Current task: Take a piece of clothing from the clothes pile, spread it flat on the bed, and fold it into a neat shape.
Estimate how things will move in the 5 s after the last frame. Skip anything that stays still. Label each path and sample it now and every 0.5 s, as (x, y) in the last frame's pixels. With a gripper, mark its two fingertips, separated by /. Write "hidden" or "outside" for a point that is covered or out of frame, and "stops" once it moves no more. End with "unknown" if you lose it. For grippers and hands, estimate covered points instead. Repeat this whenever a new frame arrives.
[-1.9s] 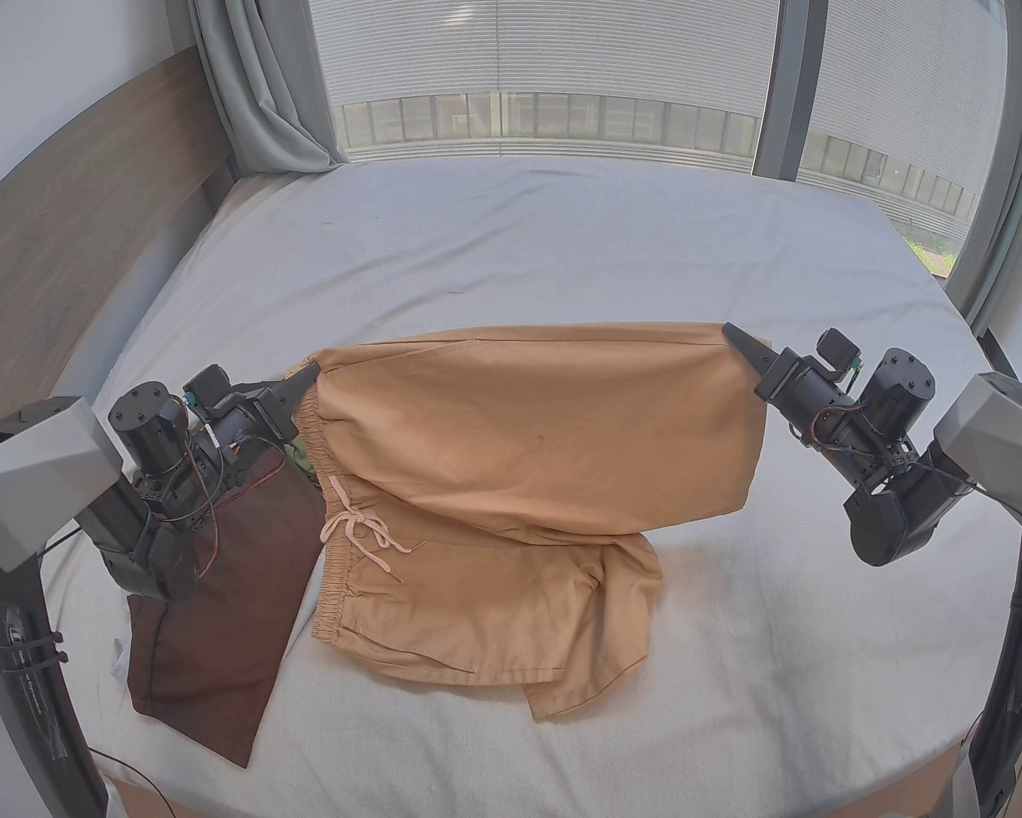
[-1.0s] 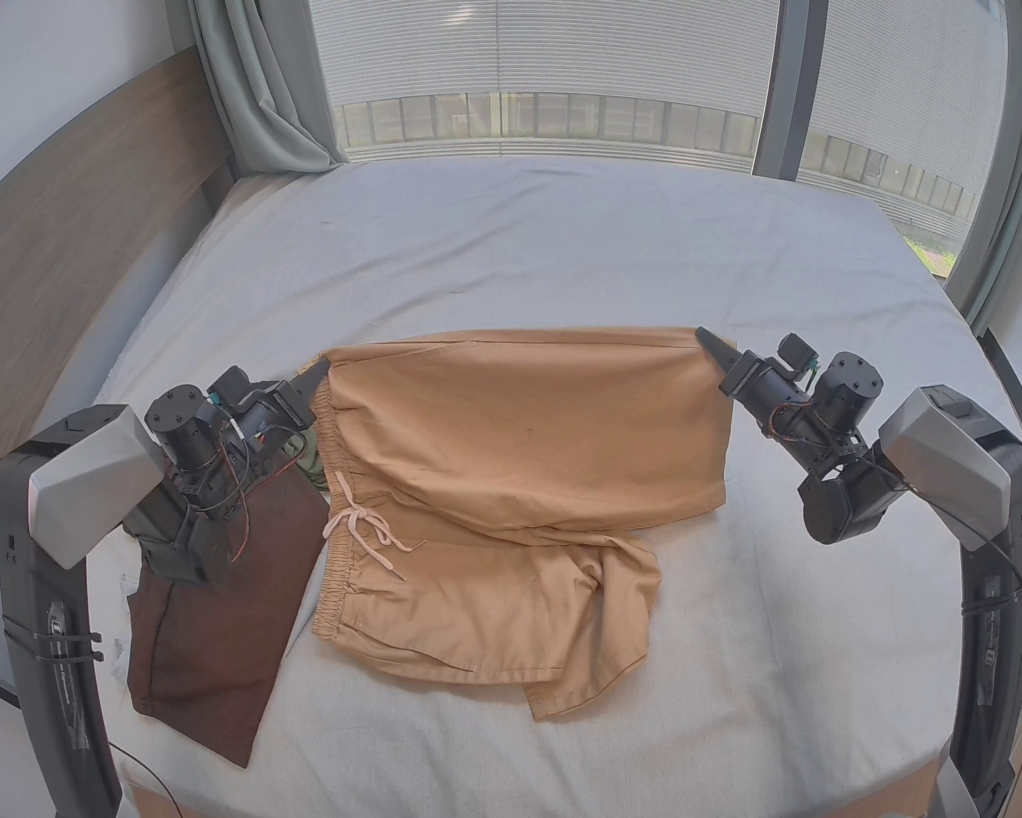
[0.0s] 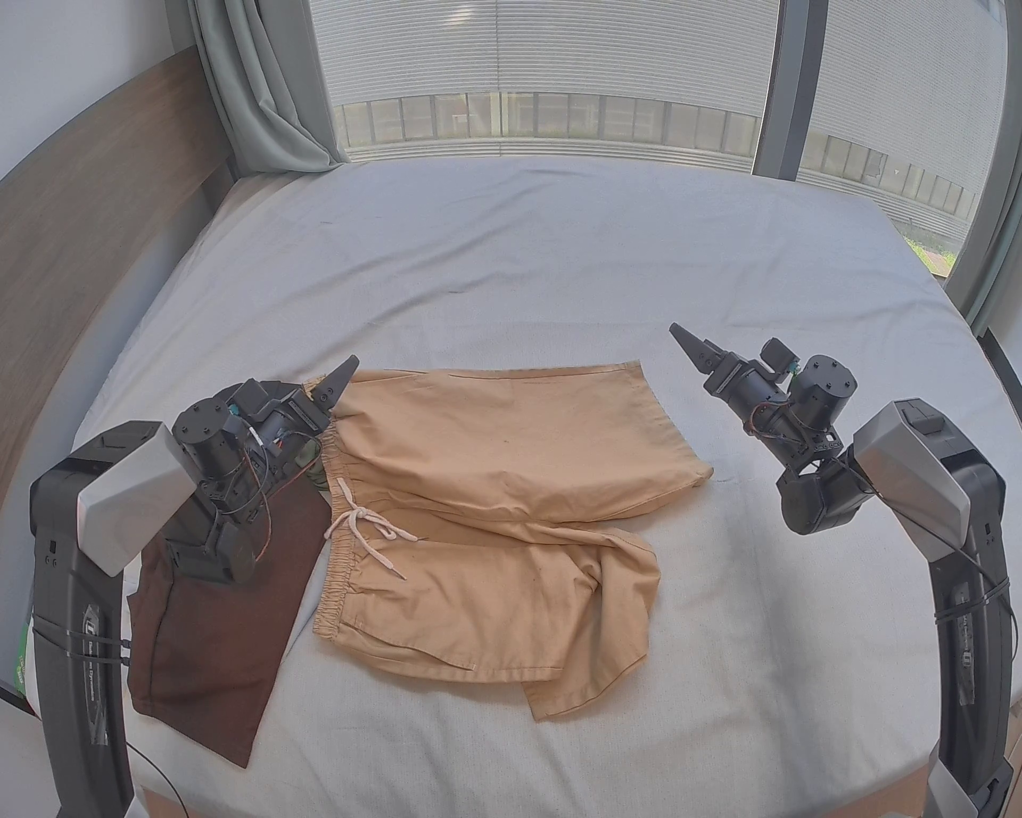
robot's left gripper: (319, 386)/(354, 364) (310, 421)/(346, 397) (295, 443)/(324, 423) (285, 452)/(325, 474) (295, 483)/(340, 539) (304, 504)/(349, 562) (305, 506)/(350, 564) (305, 506)/(350, 564) (305, 506)/(351, 563) (308, 510)/(353, 567) (312, 516)/(357, 572)
robot's right gripper: (675, 327)/(706, 342) (672, 364)/(706, 379) (674, 399)/(708, 414) (684, 448)/(718, 452) (682, 482)/(717, 481) (656, 559)/(697, 549) (630, 612)/(673, 602) (615, 644)/(660, 636) (592, 659)/(635, 656) (593, 634)/(635, 634) (628, 571)/(668, 577)

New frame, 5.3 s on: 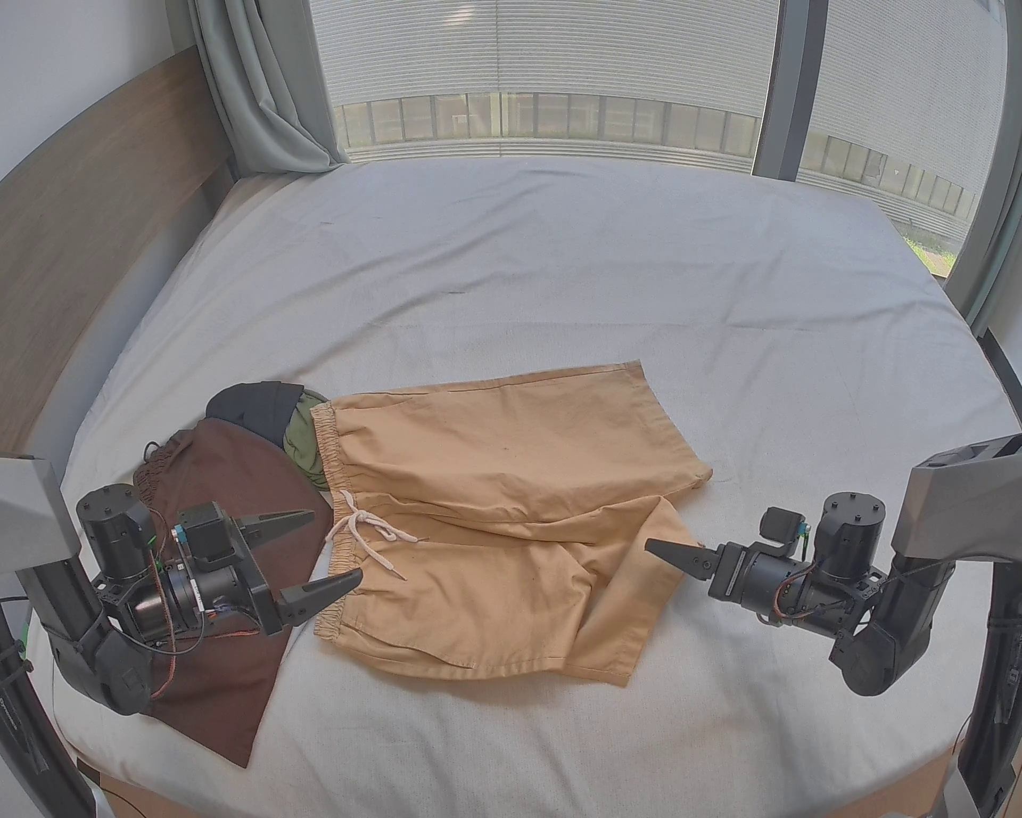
robot's right gripper: (649, 541)/(687, 551) (675, 535)/(712, 549) (682, 534)/(718, 554) (681, 506)/(705, 544) (702, 511)/(703, 513) (715, 484)/(717, 486) (714, 463)/(715, 465) (699, 451)/(722, 479) (695, 508)/(734, 514) (694, 580)/(734, 573) (689, 637)/(729, 623)

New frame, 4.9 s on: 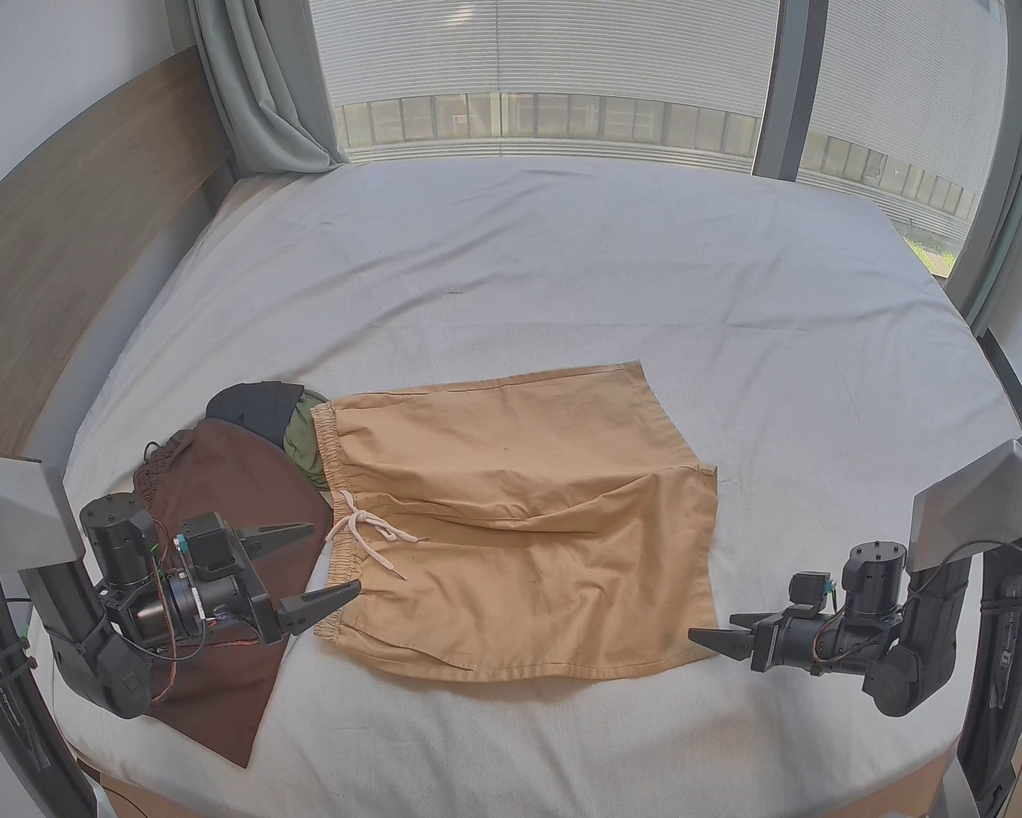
robot's left gripper: (314, 531)/(358, 586) (314, 530)/(358, 586) (313, 529)/(357, 585) (313, 528)/(357, 584) (304, 546)/(347, 594) (302, 586)/(339, 615) (300, 604)/(336, 624) (308, 619)/(344, 635) (321, 628)/(357, 634) (328, 625)/(359, 628) (340, 632)/(343, 632)
robot's right gripper: (691, 630)/(731, 616) (682, 645)/(721, 636) (674, 648)/(709, 644) (694, 645)/(696, 645) (711, 649)/(714, 649) stops

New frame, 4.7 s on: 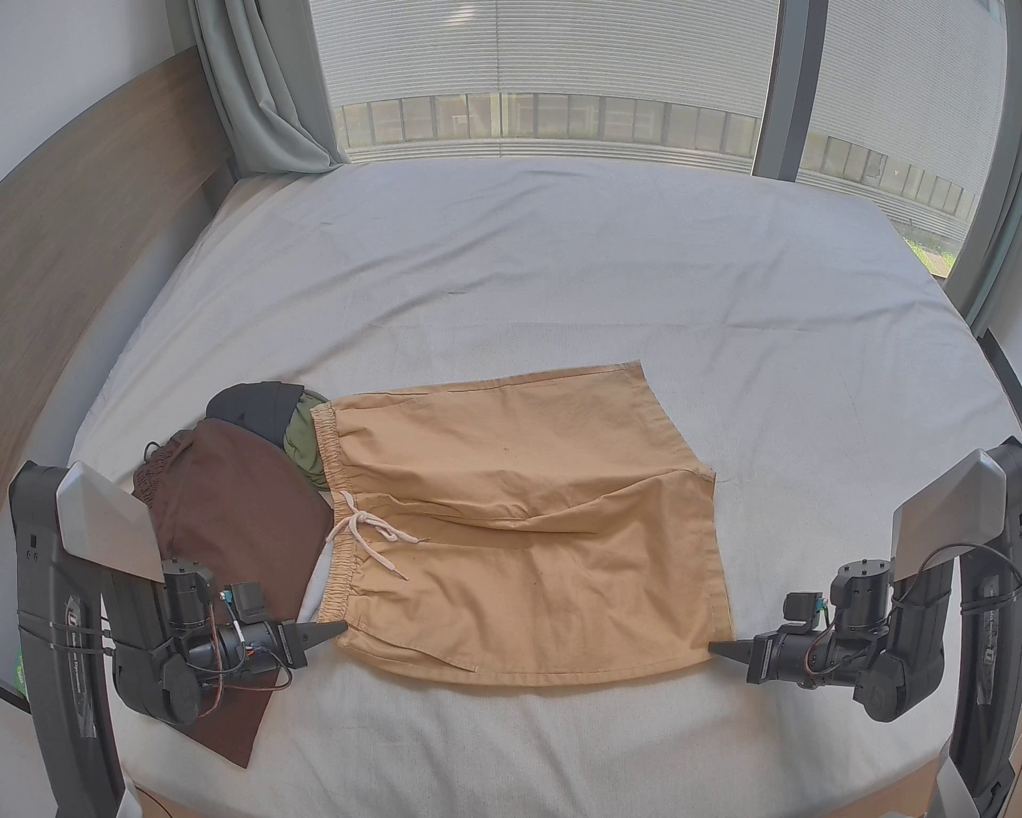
tan drawstring shorts: (521, 529) (522, 533) (523, 541) (524, 547) (525, 552) (524, 559) (524, 558) (524, 548) (524, 537) (524, 527) (522, 514)
robot's left gripper: (340, 626)/(346, 627) (335, 636)/(338, 637) (325, 652)/(328, 653) (322, 659)/(325, 660) (318, 669)/(321, 670) (314, 690)/(317, 692) (315, 686)/(317, 688) (316, 638)/(319, 639) (319, 601)/(321, 602) (315, 582)/(318, 582) (311, 569)/(314, 569)
robot's right gripper: (711, 644)/(714, 643) (717, 653)/(719, 652) (722, 667)/(724, 666) (727, 680)/(730, 679) (731, 689)/(733, 687) (732, 689)/(735, 687) (731, 679)/(734, 677) (729, 631)/(731, 629) (734, 600)/(737, 599) (743, 581)/(745, 579) (750, 560)/(752, 558)

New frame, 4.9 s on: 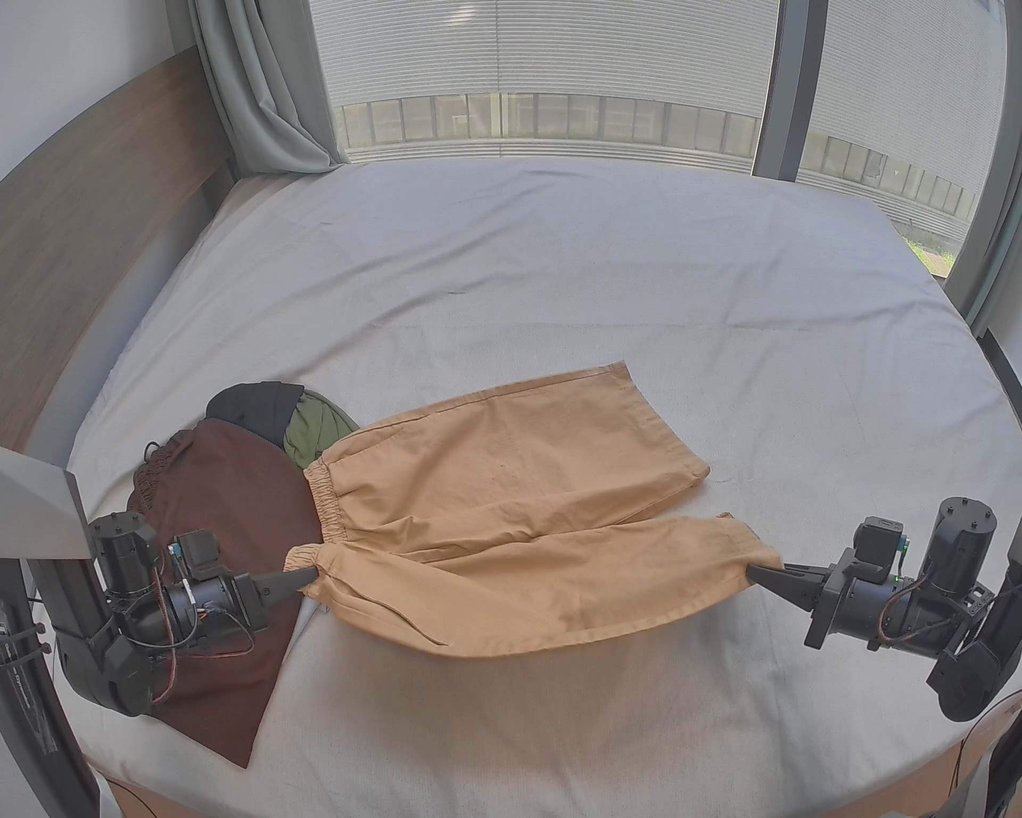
tan drawstring shorts: (524, 518) (517, 502) (515, 486) (520, 477) (526, 468) (519, 463) (514, 462) (511, 465) stops
robot's left gripper: (312, 573)/(315, 573) (310, 560)/(312, 560) (306, 537)/(308, 537) (298, 511)/(301, 510) (300, 495)/(303, 494) (299, 472)/(302, 470) (305, 467)/(307, 464) (308, 471)/(310, 469) (290, 478)/(318, 448) (282, 467)/(310, 432) (292, 471)/(322, 436)
robot's right gripper: (749, 567)/(752, 565) (751, 519)/(753, 517) (745, 475)/(747, 474) (732, 435)/(734, 435) (721, 370)/(723, 370) (692, 344)/(694, 344) (674, 345)/(676, 346) (666, 360)/(668, 361) (645, 362)/(676, 369) (637, 376)/(678, 386) (618, 417)/(662, 424)

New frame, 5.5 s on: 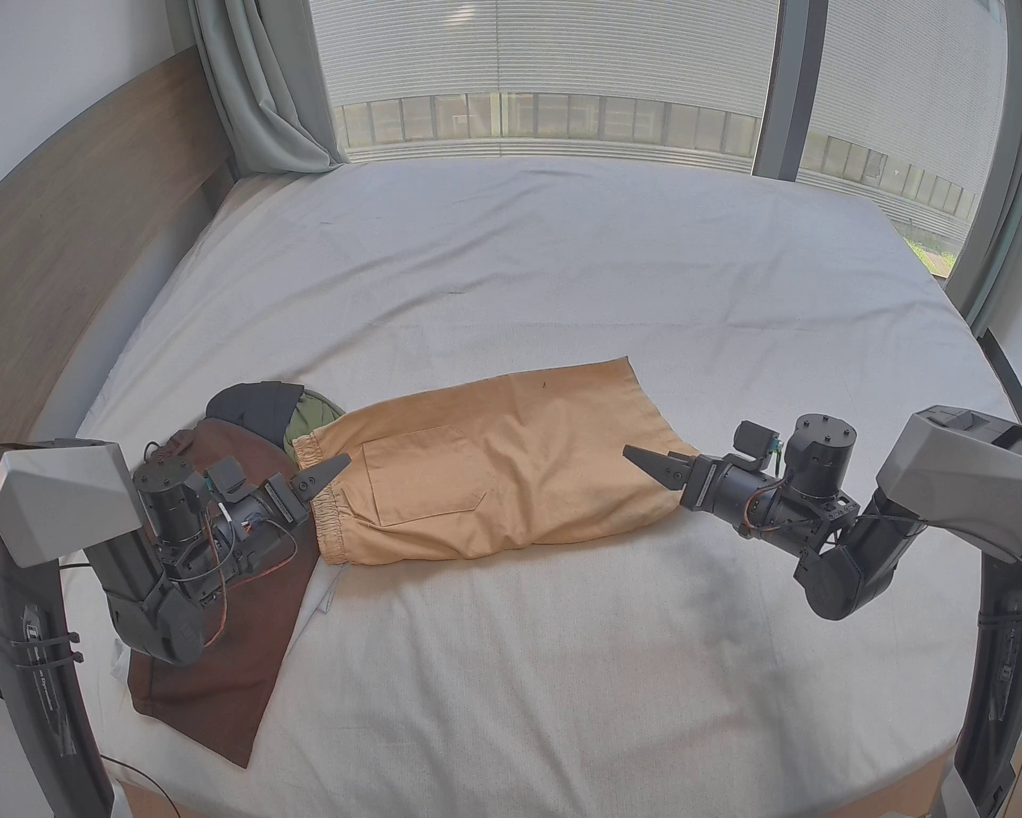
tan drawstring shorts: (505, 465) (505, 465) (505, 465) (505, 465) (505, 465) (505, 465) (505, 465) (505, 465) (509, 470) (531, 495) (553, 521)
robot's left gripper: (312, 490)/(347, 461) (317, 496)/(357, 475) (322, 501)/(364, 482) (321, 499)/(363, 481) (318, 496)/(360, 477) (317, 493)/(359, 474) (317, 492)/(359, 473) (314, 489)/(356, 470) (309, 489)/(348, 472) (303, 487)/(345, 474) (302, 483)/(343, 481)
robot's right gripper: (628, 447)/(670, 453) (629, 479)/(670, 483) (620, 502)/(662, 506) (613, 515)/(654, 522) (598, 523)/(637, 536) (581, 496)/(618, 516) (579, 500)/(611, 517) (596, 514)/(598, 516) (607, 518)/(609, 520) (624, 543)/(626, 544) (652, 579)/(655, 580)

